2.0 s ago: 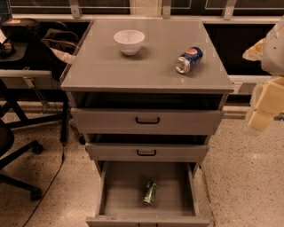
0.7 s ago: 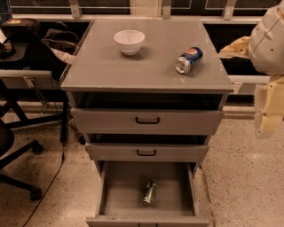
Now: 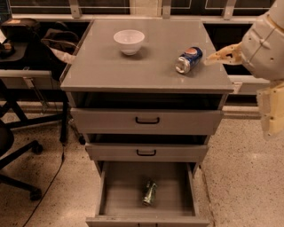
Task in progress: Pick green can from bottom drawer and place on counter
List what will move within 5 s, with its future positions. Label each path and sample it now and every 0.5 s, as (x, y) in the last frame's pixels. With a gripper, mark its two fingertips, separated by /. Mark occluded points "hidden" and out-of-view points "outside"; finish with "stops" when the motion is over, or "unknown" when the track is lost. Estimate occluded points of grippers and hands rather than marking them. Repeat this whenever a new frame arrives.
robot gripper with yellow fingers: (205, 63)/(269, 137) (202, 62)/(268, 136) (188, 71)/(265, 141) (171, 84)/(256, 145) (157, 96)/(237, 146) (143, 109)/(218, 146) (138, 113)/(212, 146) (156, 112)/(213, 161) (189, 116)/(216, 185) (193, 116)/(212, 184) (190, 119)/(204, 184)

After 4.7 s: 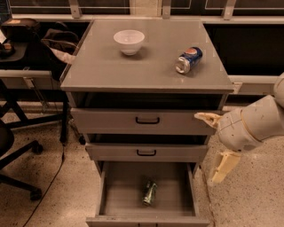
robot gripper with yellow fingers: (195, 116)/(211, 184) (187, 121)/(201, 184) (177, 131)/(189, 188) (171, 137)/(183, 192) (176, 145)/(177, 193) (184, 155)/(172, 192) (187, 164)/(169, 192) (188, 171)/(166, 190) (186, 180)/(162, 179) (184, 186)/(159, 171) (184, 186)/(159, 172)

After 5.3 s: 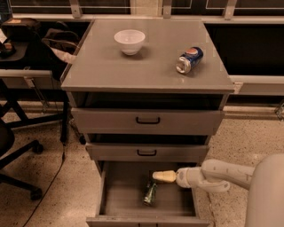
robot gripper with yellow fingers: (178, 190)/(154, 176) (170, 193)/(145, 183) (165, 194)/(140, 186) (163, 194)/(138, 186) (163, 193)/(136, 185) (162, 192)/(135, 184) (161, 192)/(135, 185) (160, 193)/(134, 186) (159, 193)/(134, 187) (156, 193)/(136, 188) (154, 193)/(138, 189)

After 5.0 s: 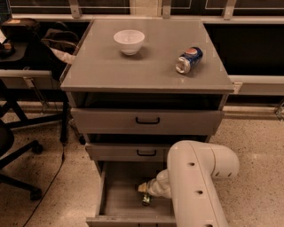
green can: (148, 193) (147, 193) (146, 192) (145, 193) (145, 194) (148, 195) (153, 196) (151, 199) (152, 198) (158, 192) (163, 185)
robot gripper with yellow fingers: (154, 193)/(138, 189) (152, 192)/(140, 189) (150, 192)/(141, 190) (150, 192)/(140, 190) (150, 192)/(141, 191) (152, 191)/(146, 193) (155, 189)/(151, 195) (153, 192)/(150, 199) (154, 190)/(152, 198) (161, 184)/(158, 193) (168, 177)/(165, 188)

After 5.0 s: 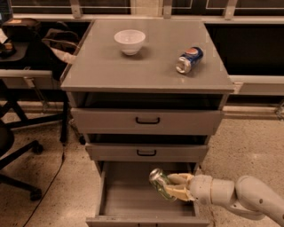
green can: (163, 185) (170, 175) (171, 168) (172, 155) (172, 136) (173, 117) (170, 103) (158, 93) (155, 88) (159, 81) (164, 66)
robot gripper with yellow fingers: (168, 177)/(165, 188) (176, 167)/(172, 178) (177, 160)/(173, 172) (179, 147)/(175, 159) (181, 128)/(175, 140) (182, 109)/(176, 122) (180, 95)/(173, 108) (167, 84)/(160, 96) (164, 78)/(157, 90) (167, 72)/(161, 81) (172, 57)/(165, 65)

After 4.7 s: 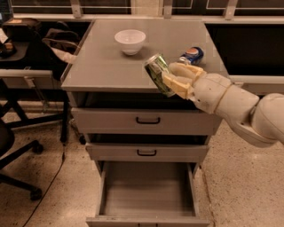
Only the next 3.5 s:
green can: (162, 75) (166, 61) (166, 55) (164, 53) (157, 54) (156, 54) (155, 57) (154, 60)
robot gripper with yellow fingers: (170, 67)/(163, 75) (174, 53)/(166, 60) (174, 46)/(167, 52) (172, 43)/(164, 49) (163, 43)/(157, 49) (162, 43)/(156, 49) (167, 41)/(151, 50) (171, 39)/(146, 51)

